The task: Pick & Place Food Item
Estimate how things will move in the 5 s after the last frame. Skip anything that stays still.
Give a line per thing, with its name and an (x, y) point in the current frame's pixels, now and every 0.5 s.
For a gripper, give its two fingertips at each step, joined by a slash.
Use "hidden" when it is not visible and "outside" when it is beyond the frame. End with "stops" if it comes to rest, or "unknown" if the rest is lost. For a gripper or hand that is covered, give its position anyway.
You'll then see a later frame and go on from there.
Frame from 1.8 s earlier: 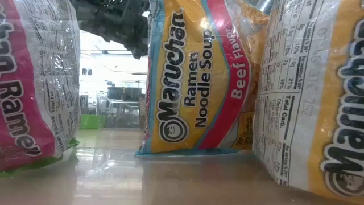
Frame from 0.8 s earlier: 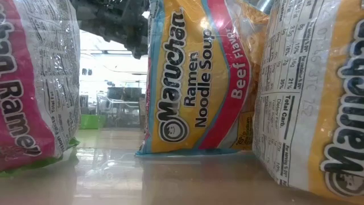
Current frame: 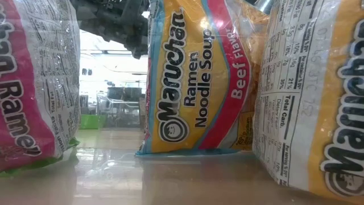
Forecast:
robot's left gripper: (177, 47)/(177, 47) (176, 48)/(176, 48) (176, 48)/(176, 48) (176, 46)/(176, 46) (170, 28)/(170, 28) (166, 36)/(166, 36) (156, 15)/(156, 15) outside outside outside outside
robot's right gripper: (206, 33)/(207, 31) (219, 38)/(218, 36) (241, 51)/(241, 48) (259, 54)/(259, 52) (267, 40)/(267, 40) (275, 25)/(275, 25) (268, 25)/(268, 25) (262, 29)/(262, 29) (260, 34)/(260, 34) stops

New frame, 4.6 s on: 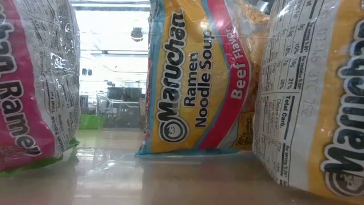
red beef ramen packet: hidden hidden hidden (105, 6) (99, 21) (92, 36) (87, 52) (90, 69) (92, 85) stops
pink and green ramen packet: (30, 77) (28, 78) (27, 79) (25, 80) (22, 84) (19, 88) (16, 91) stops
robot's left gripper: outside outside outside outside (81, 7)/(80, 7) (77, 14)/(76, 15) (78, 9)/(76, 9) (80, 4)/(76, 6) outside/(65, 1) outside outside

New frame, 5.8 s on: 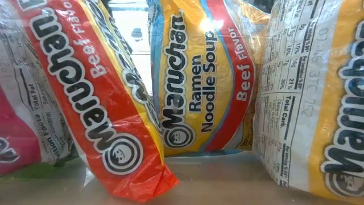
robot's left gripper: (132, 53)/(132, 52) (132, 68)/(133, 68) (137, 65)/(138, 64) (141, 61)/(142, 60) (143, 58)/(144, 57) stops
robot's right gripper: (268, 50)/(268, 50) (288, 54)/(288, 54) (321, 50)/(321, 50) (338, 29)/(338, 29) (360, 2)/(360, 2) outside outside outside outside outside outside

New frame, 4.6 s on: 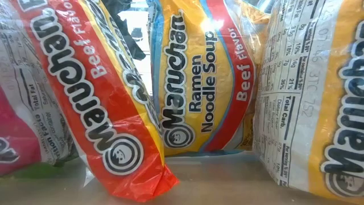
robot's right gripper: outside outside/(360, 115) (359, 130)/(352, 127) (340, 134)/(337, 128) (321, 128)/(324, 124) (308, 127)/(315, 123) (305, 127)/(312, 123) (304, 126)/(310, 124) (303, 125)/(309, 124) (303, 125)/(309, 124) (303, 118)/(309, 118)

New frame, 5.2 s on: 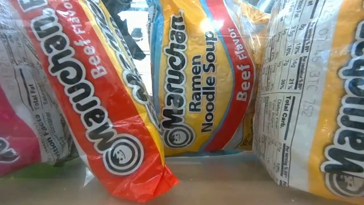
robot's left gripper: (143, 58)/(144, 57) (143, 58)/(144, 57) (143, 58)/(144, 57) (143, 58)/(144, 57) (143, 58)/(144, 57) (144, 56)/(145, 55) (144, 56)/(146, 54) (149, 48)/(151, 47) (153, 47)/(155, 46) (158, 54)/(160, 52) (157, 56)/(158, 54)
robot's right gripper: (300, 117)/(307, 118) (301, 119)/(308, 119) (302, 120)/(309, 120) (302, 120)/(308, 119) (301, 90)/(303, 93) (276, 67)/(279, 72) (250, 56)/(253, 63) (231, 45)/(232, 56) (219, 50)/(220, 59) (200, 67)/(202, 75) (183, 72)/(185, 80)

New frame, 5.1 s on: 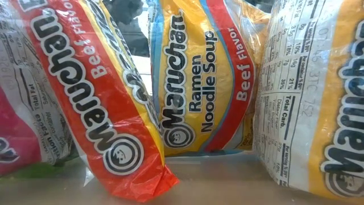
robot's left gripper: (156, 56)/(157, 53) (155, 54)/(155, 49) (158, 54)/(157, 39) (162, 49)/(163, 33) (168, 49)/(168, 33) (179, 61)/(180, 48) (186, 55)/(187, 41) (186, 56)/(187, 42) stops
robot's right gripper: (180, 71)/(181, 79) (177, 67)/(178, 77) (177, 69)/(178, 78) (177, 69)/(177, 77) (176, 67)/(176, 76) (174, 64)/(174, 73) (175, 66)/(175, 74) stops

